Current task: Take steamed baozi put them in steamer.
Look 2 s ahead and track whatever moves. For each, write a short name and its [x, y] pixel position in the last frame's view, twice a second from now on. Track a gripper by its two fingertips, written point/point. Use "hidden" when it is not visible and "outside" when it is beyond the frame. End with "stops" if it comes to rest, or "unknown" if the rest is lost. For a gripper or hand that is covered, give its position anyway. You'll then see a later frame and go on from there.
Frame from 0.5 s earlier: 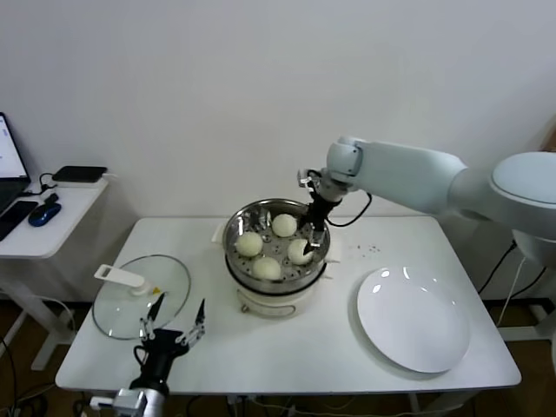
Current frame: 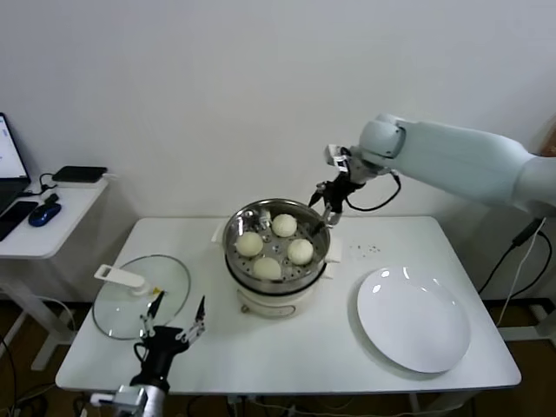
robot's right gripper: [312, 205]/[315, 233] [328, 193]/[322, 223] [353, 183]/[334, 209] [381, 202]/[350, 217] [400, 254]/[367, 262]

